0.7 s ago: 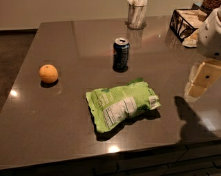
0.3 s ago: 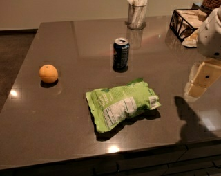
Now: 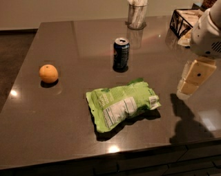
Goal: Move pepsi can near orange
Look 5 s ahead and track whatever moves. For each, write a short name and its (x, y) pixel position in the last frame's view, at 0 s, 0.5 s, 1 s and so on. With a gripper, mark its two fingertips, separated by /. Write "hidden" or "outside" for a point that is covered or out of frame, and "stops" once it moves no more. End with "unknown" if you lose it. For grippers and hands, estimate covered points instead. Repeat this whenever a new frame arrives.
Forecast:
blue pepsi can: (121, 55) (121, 55) (121, 55) (121, 55) (121, 55) (121, 55) (121, 55) (121, 55) (118, 54) (111, 53) (98, 56)
robot gripper: (182, 97)/(180, 87) (165, 91)/(164, 81) (147, 82)/(147, 73) (131, 73)/(133, 64) (126, 64)/(129, 55) (125, 59)/(130, 49) (121, 58)/(126, 48) (114, 60)/(120, 49) (109, 58)/(115, 49) (104, 54)/(108, 48) (90, 57)/(94, 50)

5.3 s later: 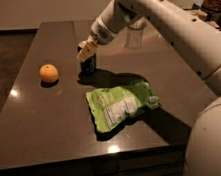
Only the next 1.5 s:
blue pepsi can: (87, 58) (79, 59) (75, 59) (73, 60)
robot gripper: (79, 59)/(84, 53) (71, 60)/(76, 53) (67, 62)/(72, 55) (65, 64)/(70, 56)

